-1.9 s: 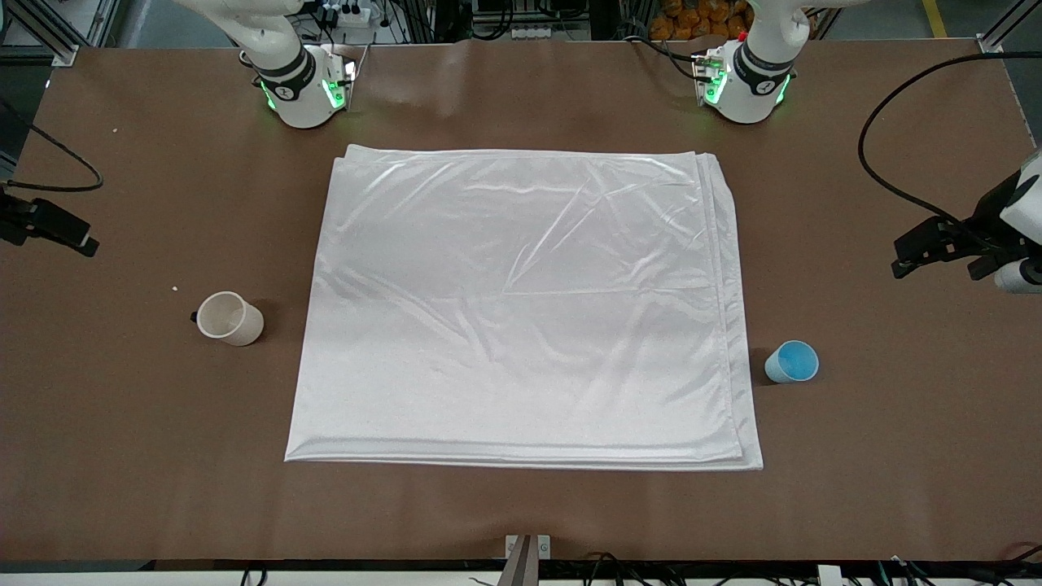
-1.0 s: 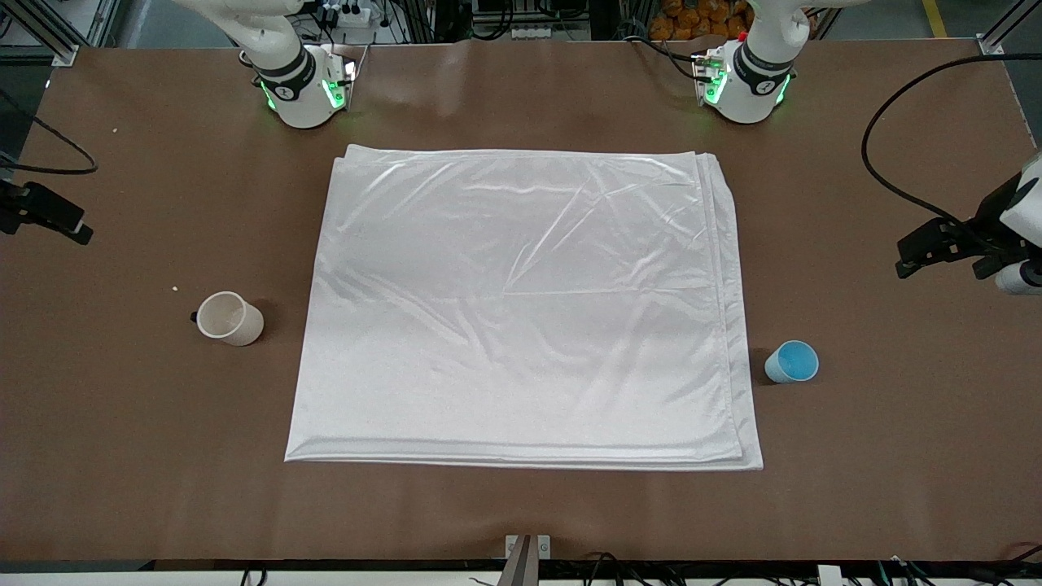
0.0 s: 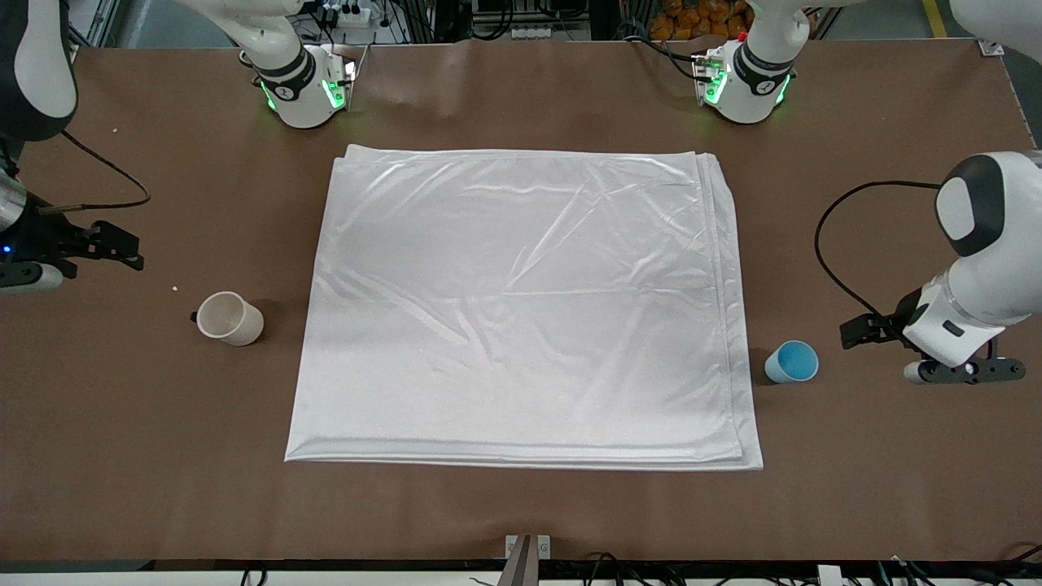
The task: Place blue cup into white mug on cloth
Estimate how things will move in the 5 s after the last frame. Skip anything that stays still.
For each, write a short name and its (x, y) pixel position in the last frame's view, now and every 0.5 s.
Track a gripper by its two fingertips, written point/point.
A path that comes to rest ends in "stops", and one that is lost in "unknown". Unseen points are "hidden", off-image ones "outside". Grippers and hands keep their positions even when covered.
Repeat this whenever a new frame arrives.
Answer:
white mug: (230, 319) (230, 319) (230, 319) (230, 319) (230, 319) (230, 319) (230, 319) (226, 321) (226, 327) (284, 325) (350, 318)
blue cup: (791, 363) (791, 363) (791, 363) (791, 363) (791, 363) (790, 362) (795, 367) (801, 370) (819, 358) stops
robot's left gripper: (846, 345)/(901, 342) (816, 362)/(868, 362) (797, 360)/(845, 359) (790, 358)/(836, 358) (792, 361)/(815, 361) (801, 362)/(802, 362) (807, 370)/(809, 370) (814, 372)/(816, 372) (832, 362)/(834, 362) stops
robot's right gripper: (78, 272)/(139, 265) (119, 293)/(172, 270) (156, 315)/(197, 281) (160, 341)/(188, 300) (168, 353)/(184, 311) (187, 347)/(196, 305) (195, 344)/(202, 309) (200, 329)/(201, 321) (199, 337)/(200, 328) (250, 343)/(250, 334) (325, 334)/(325, 325)

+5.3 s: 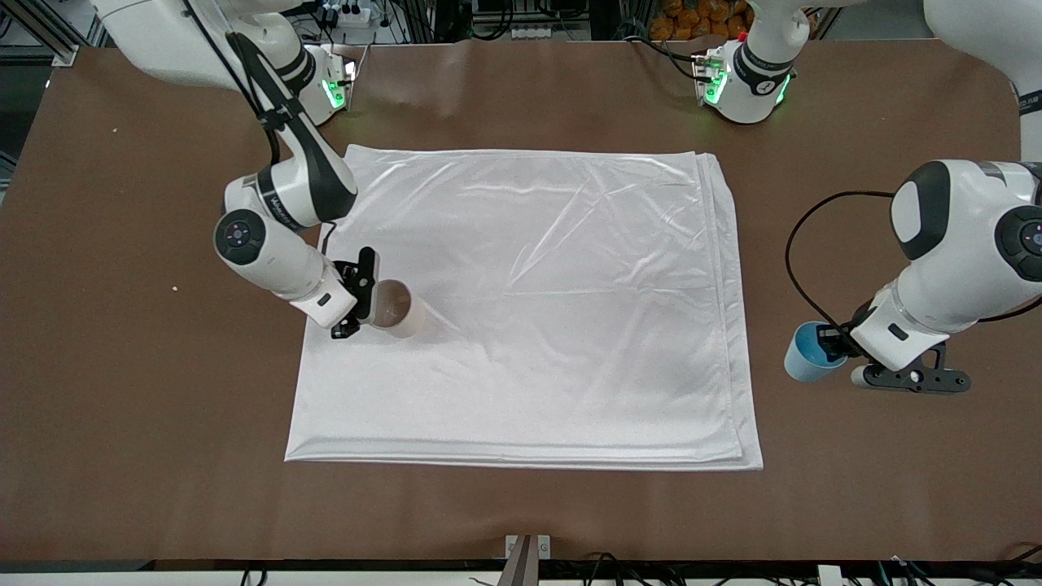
white mug: (397, 308) (441, 290) (477, 280) (492, 285) stops
blue cup: (816, 352) (805, 348) (775, 337) (714, 328) (673, 318) (633, 307) (564, 287) (502, 280) (493, 283) stops
robot's left gripper: (830, 357)/(833, 357) (822, 353)/(824, 353) (791, 342)/(793, 343) (731, 336)/(733, 336) (694, 330)/(696, 330) (668, 319)/(671, 319) (583, 288)/(585, 288) (506, 275)/(508, 275) (507, 286)/(509, 285) (511, 281)/(513, 281) (509, 269)/(511, 269)
robot's right gripper: (364, 321)/(365, 312) (414, 297)/(415, 288) (445, 282)/(447, 274) (460, 289)/(462, 281) (464, 295)/(468, 279) (446, 311)/(458, 270) (379, 290)/(401, 247) (251, 259)/(293, 217) (112, 220)/(177, 186) (38, 216)/(114, 188) (26, 219)/(106, 198)

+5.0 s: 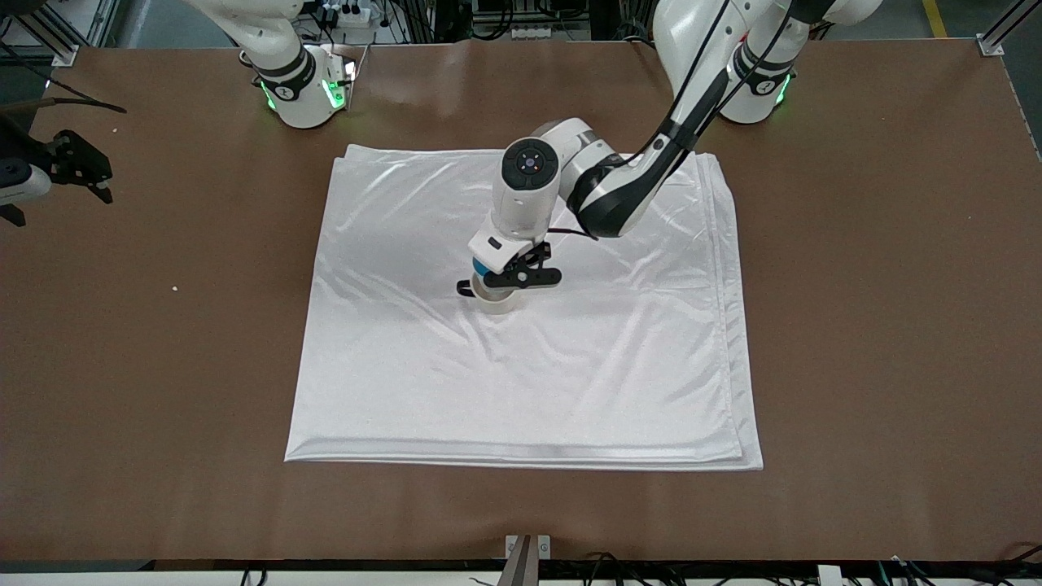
robot's left gripper: (508, 269)/(511, 269) (508, 268)/(511, 267) (489, 284)/(523, 281) (525, 316)/(576, 308) (678, 321)/(736, 306) (751, 329)/(812, 315) (820, 328)/(888, 323) (851, 300)/(922, 301) (888, 281)/(960, 282) stops
robot's right gripper: (27, 219)/(106, 198) (51, 209)/(125, 207) (63, 203)/(133, 207) (72, 203)/(141, 207) (57, 202)/(126, 208) (38, 201)/(106, 210) stops

